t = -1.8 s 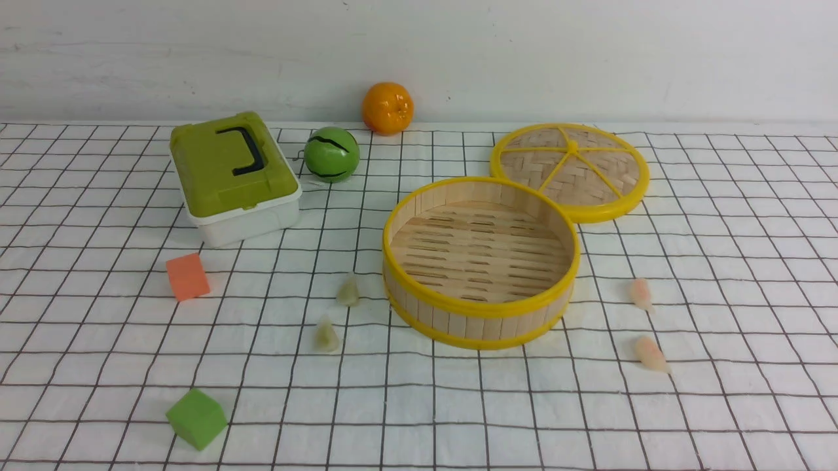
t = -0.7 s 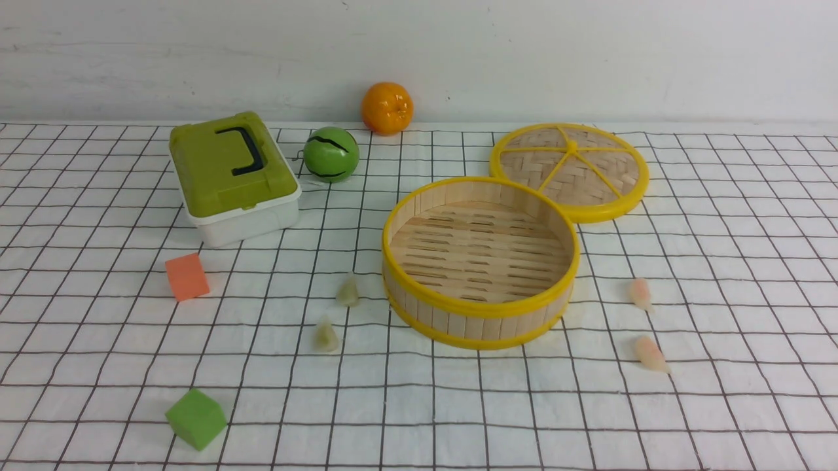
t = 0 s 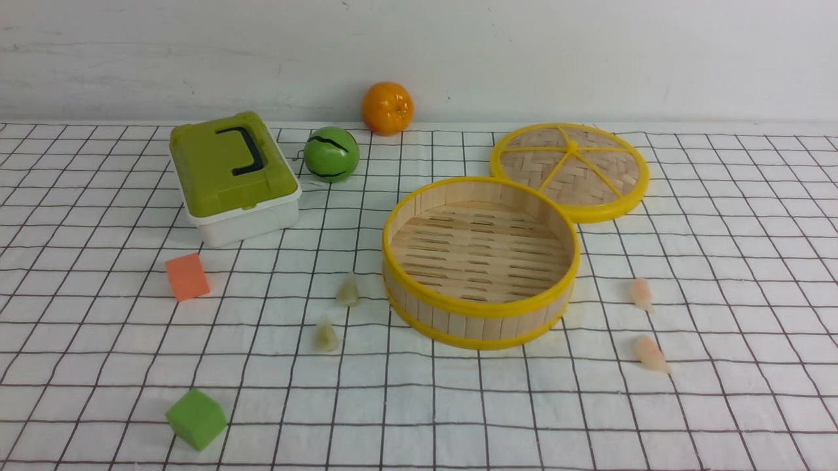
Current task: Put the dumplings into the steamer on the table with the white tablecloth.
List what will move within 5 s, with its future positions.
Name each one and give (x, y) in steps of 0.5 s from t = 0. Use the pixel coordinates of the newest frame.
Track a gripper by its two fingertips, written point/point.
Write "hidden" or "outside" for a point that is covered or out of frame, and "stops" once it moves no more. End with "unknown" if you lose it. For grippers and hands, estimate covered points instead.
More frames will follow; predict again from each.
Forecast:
pale green dumpling: (326, 338) (326, 338) (326, 338) (326, 338) (323, 338) (340, 261) (388, 230) (436, 255) stops
pale green dumpling: (348, 292) (348, 292) (348, 292) (348, 292) hidden (348, 292) (348, 292) (348, 292) (348, 292) (341, 293) (351, 207)
robot's left gripper: outside outside (60, 214)/(60, 214) (308, 317)/(315, 317) (318, 333)/(356, 333) (316, 315)/(338, 315) (422, 227)/(443, 226) (421, 251)/(457, 251) (320, 188)/(363, 189) (331, 290)/(362, 291) (355, 195)/(367, 195)
robot's right gripper: outside outside outside (746, 451)/(747, 450) (714, 453)/(715, 452) (708, 445)/(711, 443) (704, 438)/(707, 436) (703, 440)/(708, 437) (700, 443)/(706, 440) (697, 439)/(705, 435) (694, 434)/(703, 430)

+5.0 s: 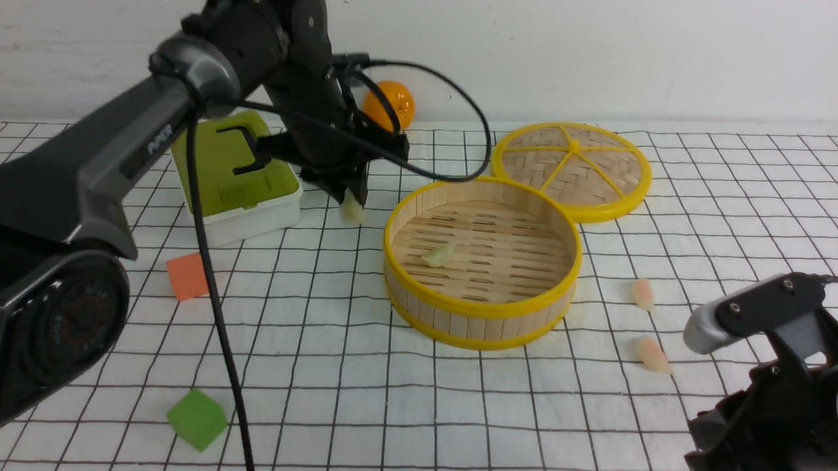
pale green dumpling: (441, 255) (441, 255) (425, 258) (415, 259) stops
pale green dumpling: (351, 207) hidden hidden hidden (448, 267) stops
pink dumpling: (651, 353) (651, 353) (651, 353) (651, 353) (651, 353) (650, 353) (649, 353) (648, 352) (648, 345) (613, 327) (554, 305)
robot's left gripper: (355, 195)/(367, 195) (462, 215)/(471, 222) (441, 233)/(448, 240) (429, 236)/(449, 251) (407, 78)/(431, 87) outside outside outside outside outside outside
robot's right gripper: (694, 434)/(703, 430) (692, 431)/(702, 426) (692, 431)/(703, 426) (692, 431)/(703, 425) (721, 451)/(734, 443) (707, 307)/(748, 304) (619, 348)/(648, 336) (622, 341)/(650, 331) (628, 353)/(645, 348) (514, 214)/(530, 214) (466, 263)/(481, 265)

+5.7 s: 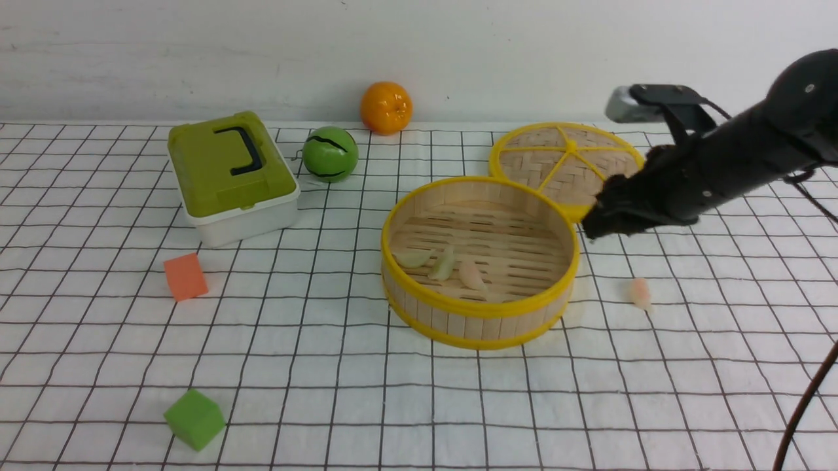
pink dumpling: (642, 293) (636, 296) (598, 226) hidden (499, 272) stops
robot's right gripper: (586, 231)/(619, 226) (618, 300)/(639, 297) (588, 228)/(601, 228) (507, 265)/(522, 262) (577, 163)/(595, 161) outside outside outside outside outside outside

